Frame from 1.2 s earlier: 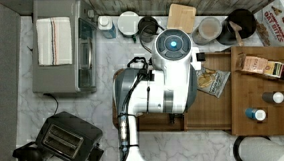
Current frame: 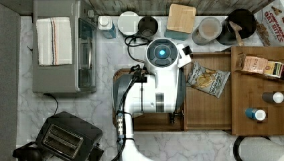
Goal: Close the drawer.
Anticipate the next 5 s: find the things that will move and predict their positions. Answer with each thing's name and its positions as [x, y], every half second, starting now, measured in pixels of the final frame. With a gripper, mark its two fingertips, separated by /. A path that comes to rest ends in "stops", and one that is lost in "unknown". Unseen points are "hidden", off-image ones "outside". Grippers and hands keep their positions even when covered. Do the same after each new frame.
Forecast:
wooden drawer with black handle: [206, 91] [206, 91] [206, 91] [206, 91] [208, 91] [215, 91] [225, 91] [237, 91] [249, 91] stops
gray bag of chips: [208, 80] [208, 80] [208, 80] [208, 80] [210, 80] [216, 80] [221, 79] hidden hidden hidden hidden
gripper: [163, 75]/[159, 74] [154, 81]/[150, 81] [156, 88]/[152, 88] [160, 89]/[156, 89] [168, 91]/[165, 91] [178, 91]/[175, 91] [188, 90]/[184, 90] [206, 88]/[202, 89] [215, 88]/[212, 89] stops

